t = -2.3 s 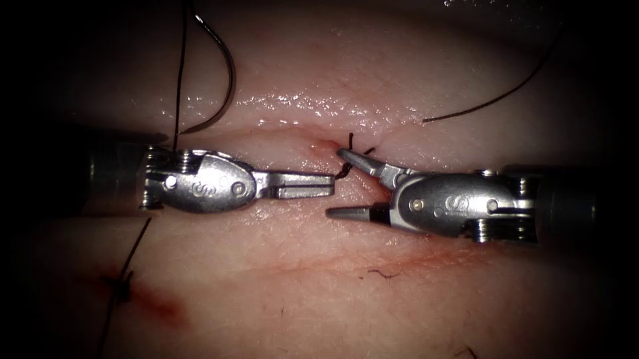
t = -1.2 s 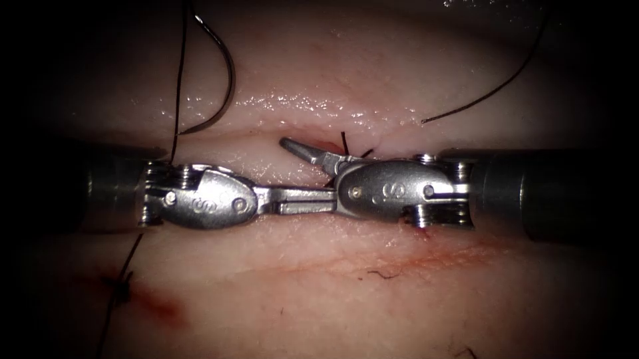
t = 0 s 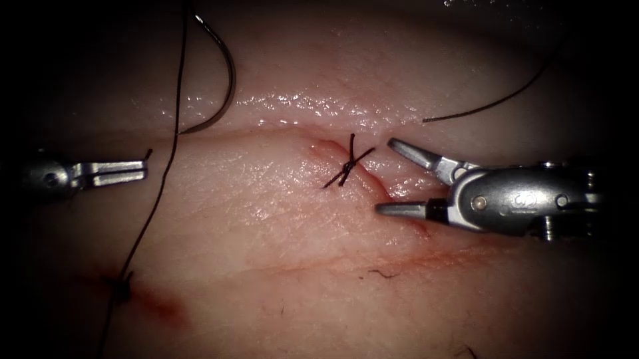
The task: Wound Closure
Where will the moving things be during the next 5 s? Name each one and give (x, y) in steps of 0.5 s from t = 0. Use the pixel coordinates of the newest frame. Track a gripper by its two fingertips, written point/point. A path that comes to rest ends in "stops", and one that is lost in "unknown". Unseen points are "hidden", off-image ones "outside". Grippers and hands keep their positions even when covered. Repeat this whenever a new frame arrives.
curved suture needle: (222, 80) (222, 80) (222, 80) (222, 80) (222, 80) (223, 77) (244, 75) (316, 110) (387, 145) (408, 170) (410, 173)
long black suture thread: (173, 159) (173, 159) (173, 159) (173, 159) (173, 159) (169, 160) (165, 161) (212, 147) (260, 134) (300, 132) (305, 133)
short black thread piece: (143, 167) (133, 152) (124, 145) hidden hidden hidden hidden hidden (121, 141) stops
left gripper: (146, 165)/(146, 175) (130, 129)/(139, 175) (96, 115)/(109, 172) (133, 98)/(150, 151) (186, 87)/(207, 138) (208, 91)/(228, 134) (228, 106)/(232, 121) (294, 136)/(300, 150) (360, 167)/(368, 178) (377, 183)/(385, 197) (376, 185)/(383, 198)
right gripper: (389, 143)/(375, 208) (389, 145)/(375, 210) (390, 146)/(376, 211) (411, 137)/(394, 204) (425, 134)/(407, 201) (427, 139)/(408, 206) (429, 137)/(408, 201) (440, 121)/(405, 171) (450, 106)/(401, 142) (441, 109)/(394, 138) (417, 125)/(395, 136)

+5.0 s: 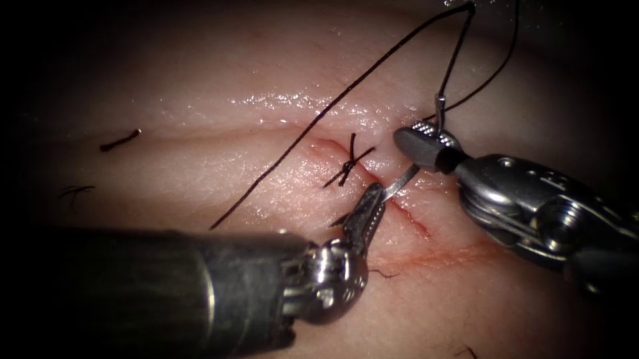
curved suture needle: (410, 173) (427, 163) (421, 174) (407, 198) (396, 205) (385, 210) (373, 209) (369, 205) (373, 200) (376, 195) (394, 187)
long black suture thread: (305, 133) (316, 145) (304, 142) (285, 141) (277, 138) (269, 139) (256, 147) (248, 152) (246, 151) (244, 150) (253, 154)
left gripper: (376, 185)/(383, 198) (394, 200)/(406, 224) (371, 181)/(402, 247) (356, 159)/(393, 247) (368, 164)/(388, 247) (377, 185)/(394, 238) (381, 200)/(390, 224) (384, 200)/(388, 215) (389, 195)/(392, 211) (394, 190)/(396, 207) (396, 190)/(398, 206)
right gripper: (417, 125)/(395, 136) (436, 115)/(416, 125) (425, 117)/(410, 132) (397, 136)/(389, 160) (379, 143)/(373, 170) (368, 147)/(362, 174) (357, 150)/(352, 180) (353, 146)/(348, 177) (355, 138)/(348, 168) (357, 129)/(348, 158) (382, 121)/(371, 147)

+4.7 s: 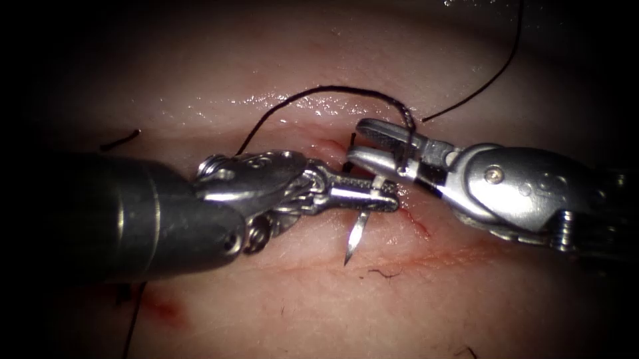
curved suture needle: (377, 193) (405, 182) (433, 171) (443, 165) (441, 163) (436, 162) (432, 164) (427, 166) (413, 176) (399, 188) (377, 206)
long black suture thread: (243, 150) (259, 157) (276, 165) (280, 170) (277, 173) (270, 180) (264, 186) (261, 188) (260, 189) stops
left gripper: (395, 187)/(397, 205) (397, 192)/(399, 206) (398, 196)/(400, 206) (393, 203)/(395, 211) (385, 212)/(387, 218) (375, 223)/(377, 229) (371, 229)/(373, 236) (370, 232)/(371, 239) (363, 231)/(364, 241) (361, 246)/(362, 256) (297, 247)/(298, 257)
right gripper: (357, 126)/(348, 155) (398, 119)/(386, 142) (438, 112)/(424, 130) (452, 108)/(437, 125) (448, 107)/(434, 125) (442, 109)/(428, 126) (436, 111)/(421, 128) (433, 113)/(418, 129) (420, 127)/(406, 143) (408, 138)/(394, 153) (386, 158)/(373, 171)

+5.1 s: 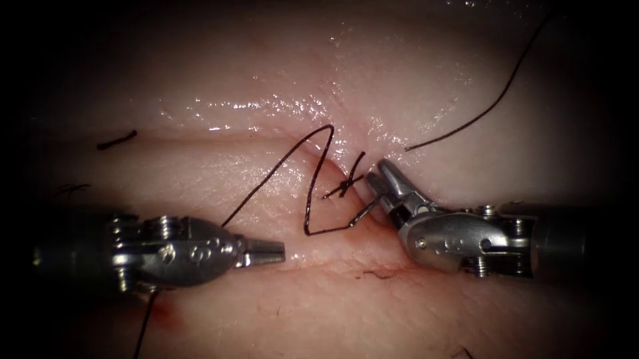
curved suture needle: (372, 209) (352, 211) (357, 217) (359, 218) (368, 217) (388, 215) (399, 217) (391, 218) (383, 217) (389, 211) (384, 211)
long black suture thread: (255, 190) (255, 194) (259, 195) (259, 197) (260, 197) (264, 195) (265, 193) (259, 195) (253, 192) (247, 180) (250, 178)
left gripper: (284, 247)/(285, 257) (275, 239)/(275, 248) (274, 237)/(274, 246) (273, 237)/(273, 246) (293, 234)/(293, 243) (345, 227)/(346, 236) (374, 238)/(375, 247) (367, 259)/(368, 266) (348, 261)/(348, 269) (338, 254)/(338, 262) (325, 254)/(325, 262)
right gripper: (381, 162)/(368, 175) (366, 170)/(353, 182) (373, 174)/(359, 187) (373, 177)/(359, 191) (378, 179)/(365, 193) (391, 178)/(377, 191) (401, 177)/(386, 190) (394, 177)/(380, 191) (387, 175)/(373, 190) (392, 169)/(379, 182) (388, 169)/(374, 179)

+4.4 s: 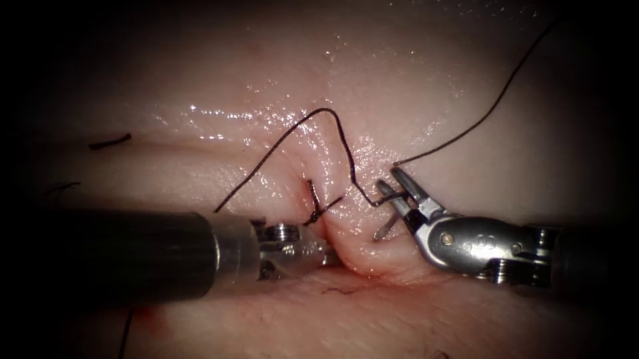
curved suture needle: (390, 211) (385, 211) (380, 211) (375, 210) (378, 211) (374, 207) (364, 212) (355, 228) (348, 248) (352, 257) (381, 232)
long black suture thread: (247, 181) (249, 178) (252, 176) (254, 174) (258, 175) (252, 189) (247, 198) (248, 201) (247, 206) (249, 206) (255, 199)
left gripper: (340, 254)/(340, 262) (328, 254)/(328, 262) (315, 254)/(315, 262) (305, 254)/(305, 262) (316, 249)/(316, 257) (327, 236)/(327, 245) (309, 236)/(309, 245) (286, 245)/(286, 254) stops
right gripper: (393, 169)/(379, 182) (389, 169)/(375, 180) (384, 169)/(370, 178) (379, 170)/(365, 176) (381, 167)/(367, 174) (379, 165)/(366, 177) (371, 174)/(359, 187) (363, 188)/(352, 201) (354, 207)/(343, 221) (360, 220)/(344, 247) (394, 207)/(362, 253)

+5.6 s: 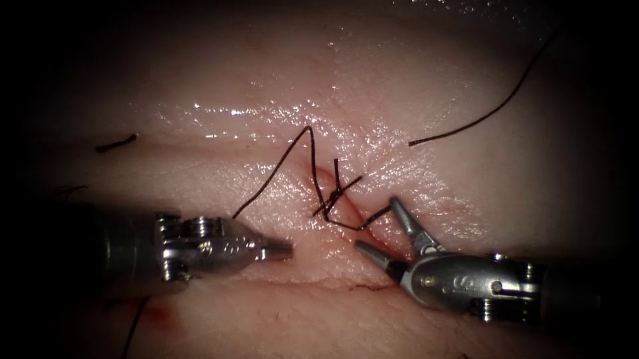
curved suture needle: (380, 214) (392, 207) (392, 211) (419, 188) (432, 184) (439, 179) (447, 173) (457, 167) (462, 165) (449, 170) (437, 174)
long black suture thread: (257, 195) (258, 193) (261, 192) (286, 176) (296, 171) (298, 171) (300, 171) (306, 168) (312, 164) (313, 161) (315, 159)
short black thread piece: (117, 144) (118, 144) (120, 143) (127, 142) (134, 142) (135, 142) (137, 143) (136, 143) (132, 142) stops
left gripper: (293, 245)/(293, 254) (299, 251)/(299, 260) (332, 244)/(332, 254) (376, 213)/(376, 223) (384, 213)/(384, 223) (384, 213)/(384, 224) (386, 215)/(386, 226) (384, 216)/(384, 227) (380, 218)/(380, 228) (377, 219)/(377, 230) (374, 220)/(374, 231)
right gripper: (392, 198)/(356, 243) (400, 173)/(369, 221) (401, 179)/(390, 195) (428, 151)/(417, 169) (441, 146)/(428, 164) (444, 143)/(432, 160) (452, 133)/(441, 151) (465, 125)/(453, 141) (470, 122)/(459, 134) (451, 130)/(440, 140) (436, 136)/(424, 145)

